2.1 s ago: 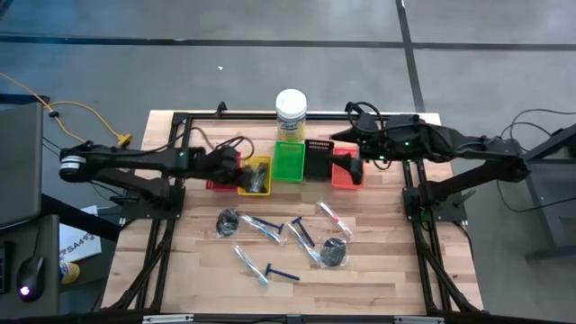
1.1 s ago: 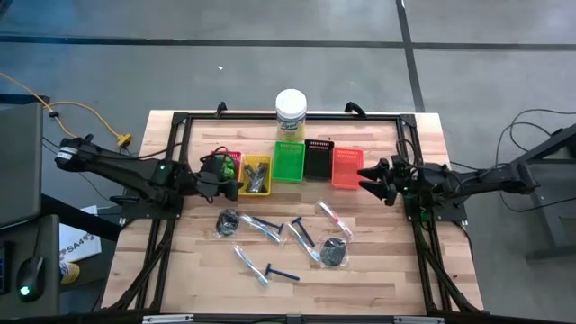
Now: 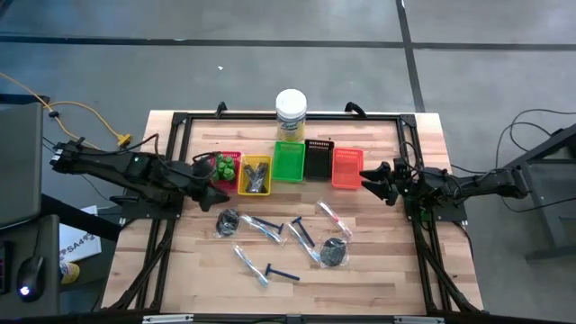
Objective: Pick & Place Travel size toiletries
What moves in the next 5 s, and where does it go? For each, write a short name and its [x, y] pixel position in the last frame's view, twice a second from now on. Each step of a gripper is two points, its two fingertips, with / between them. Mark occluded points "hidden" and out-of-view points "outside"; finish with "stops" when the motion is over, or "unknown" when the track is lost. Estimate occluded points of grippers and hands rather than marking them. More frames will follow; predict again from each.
round black item in clear bag: [228, 223] [228, 223] [228, 223] [228, 223] [228, 223] [228, 223] [228, 223] [227, 226] [226, 228] [229, 220] [233, 209]
robot's left gripper: [228, 194]/[230, 197] [210, 202]/[215, 203] [218, 190]/[221, 192] [218, 200]/[225, 203] [218, 207]/[229, 212] [219, 208]/[230, 214] [221, 212]/[233, 216] [219, 219]/[230, 222] [222, 221]/[223, 221] [232, 214]/[232, 214] [229, 199]/[229, 199]

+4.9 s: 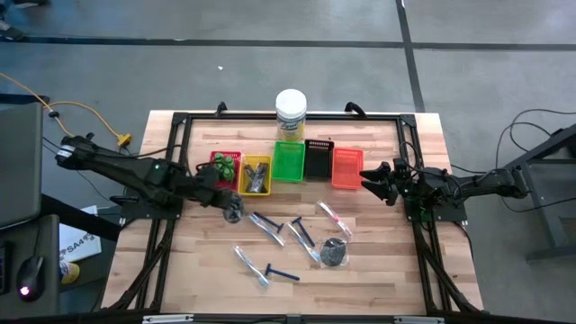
round black item in clear bag: [233, 209] [234, 208] [241, 206] [252, 200] [265, 193] [277, 181] [287, 165] [293, 156] [290, 160] stops
robot's left gripper: [229, 200]/[229, 200] [230, 198]/[230, 198] [236, 197]/[236, 197] [250, 190]/[250, 190] [259, 186]/[259, 186] [275, 170]/[275, 170] [285, 152]/[285, 152] [289, 148]/[289, 148] [285, 153]/[287, 154] [282, 153]/[290, 157] [271, 199]/[275, 206]

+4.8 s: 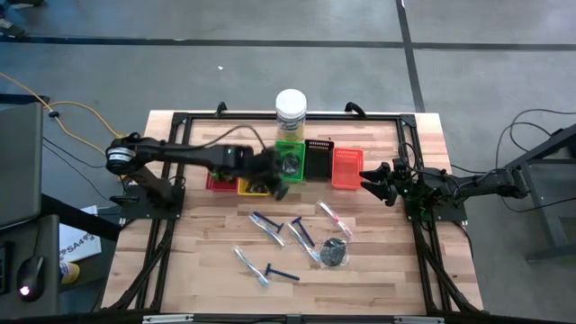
wrapped blue toothbrush: [250, 265] [250, 265] [250, 265] [250, 265] [250, 265] [251, 265] [255, 265] [268, 249] [286, 221] [292, 207] [298, 194]
dark blue razor: [281, 274] [281, 274] [281, 274] [281, 274] [281, 274] [282, 272] [287, 266] [290, 263] stops
robot's left gripper: [277, 178]/[283, 183] [258, 227]/[257, 238] [242, 248]/[235, 261] [243, 249]/[236, 261] [246, 251]/[238, 263] [244, 254]/[240, 259] [242, 259]/[241, 260] [253, 257]/[252, 258] [279, 210]/[279, 211] [284, 195]/[284, 196] [288, 193]/[288, 194]

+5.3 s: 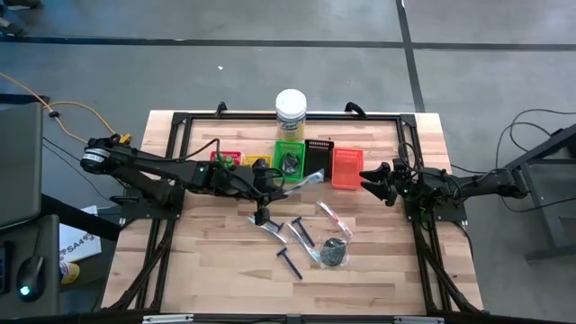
wrapped blue toothbrush: [301, 185] [301, 184] [301, 183] [301, 183] [301, 183] [301, 183] [302, 183] [303, 182] [304, 179] [307, 170] [315, 160]
robot's left gripper: [288, 193]/[288, 194] [287, 192]/[288, 193] [287, 192]/[288, 193] [287, 192]/[288, 193] [287, 192]/[288, 193] [287, 192]/[287, 193] [287, 193]/[287, 194] [287, 194]/[287, 195] [284, 190]/[286, 202] [265, 181]/[270, 194] [248, 172]/[254, 184]
robot's right gripper: [360, 182]/[359, 174] [360, 181]/[359, 173] [361, 173]/[360, 170] [366, 185]/[359, 173] [346, 186]/[341, 174] [308, 195]/[307, 178] [294, 188]/[294, 176] [294, 185]/[294, 184] [293, 181]/[293, 180] [299, 171]/[300, 170] [317, 151]/[318, 151]

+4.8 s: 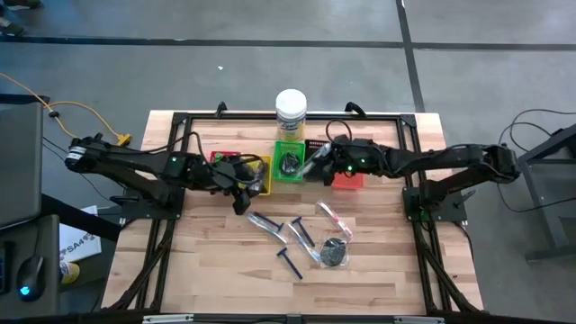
robot's left gripper: [255, 178]/[261, 191] [239, 159]/[246, 171] [237, 157]/[244, 169] [236, 158]/[243, 170] [236, 158]/[243, 170] [236, 158]/[243, 170] [237, 161]/[243, 173] [235, 164]/[241, 176] [232, 162]/[238, 175] [225, 165]/[229, 176] [228, 176]/[229, 188]
robot's right gripper: [311, 158]/[312, 158] [323, 147]/[324, 147] [324, 150]/[326, 149] [324, 158]/[325, 157] [323, 160]/[328, 158] [322, 165]/[329, 162] [332, 175]/[338, 173] [335, 204]/[340, 200] [334, 222]/[339, 216] stops

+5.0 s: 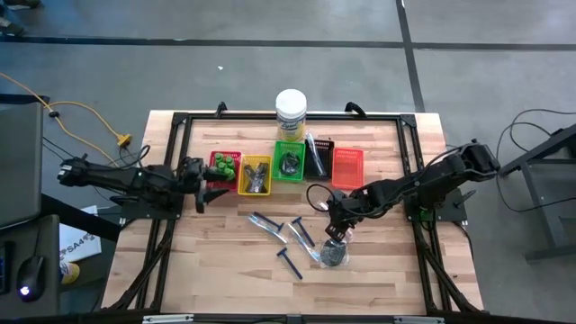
wrapped pink toothbrush: [335, 220] [335, 220] [335, 220] [335, 220] [335, 220] [335, 220] [335, 220] [334, 215] [329, 202] [322, 174] [318, 157]
robot's right gripper: [332, 225]/[336, 220] [333, 228]/[337, 222] [332, 222]/[337, 217] [330, 220]/[335, 216] [332, 220]/[338, 216] [333, 218]/[339, 214] [331, 221]/[337, 216] [333, 221]/[334, 220] [328, 206]/[329, 205] [314, 166]/[315, 165] [318, 142]/[319, 141]

